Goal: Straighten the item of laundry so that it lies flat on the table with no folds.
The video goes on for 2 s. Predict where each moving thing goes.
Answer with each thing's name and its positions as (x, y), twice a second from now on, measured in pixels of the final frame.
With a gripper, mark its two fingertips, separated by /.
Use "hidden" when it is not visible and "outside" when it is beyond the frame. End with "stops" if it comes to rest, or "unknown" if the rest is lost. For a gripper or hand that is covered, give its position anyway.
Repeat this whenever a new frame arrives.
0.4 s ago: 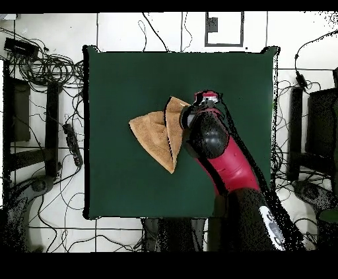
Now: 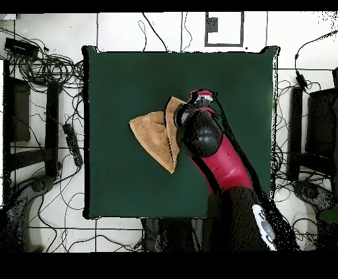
gripper: (207, 91)/(206, 103) (218, 92)/(215, 103) (221, 97)/(217, 107) stops

